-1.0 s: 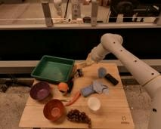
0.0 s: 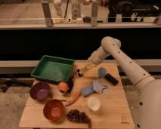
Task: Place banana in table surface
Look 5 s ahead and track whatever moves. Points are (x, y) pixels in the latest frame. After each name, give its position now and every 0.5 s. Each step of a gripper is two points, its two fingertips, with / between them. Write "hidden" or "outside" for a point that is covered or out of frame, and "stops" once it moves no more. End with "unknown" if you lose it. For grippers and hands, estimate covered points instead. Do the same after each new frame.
robot's right gripper: (86, 67)/(86, 66) (83, 74)/(83, 73) (85, 79)/(84, 77) (89, 83)/(83, 75) (89, 83)/(81, 72) (89, 78)/(80, 66) stops

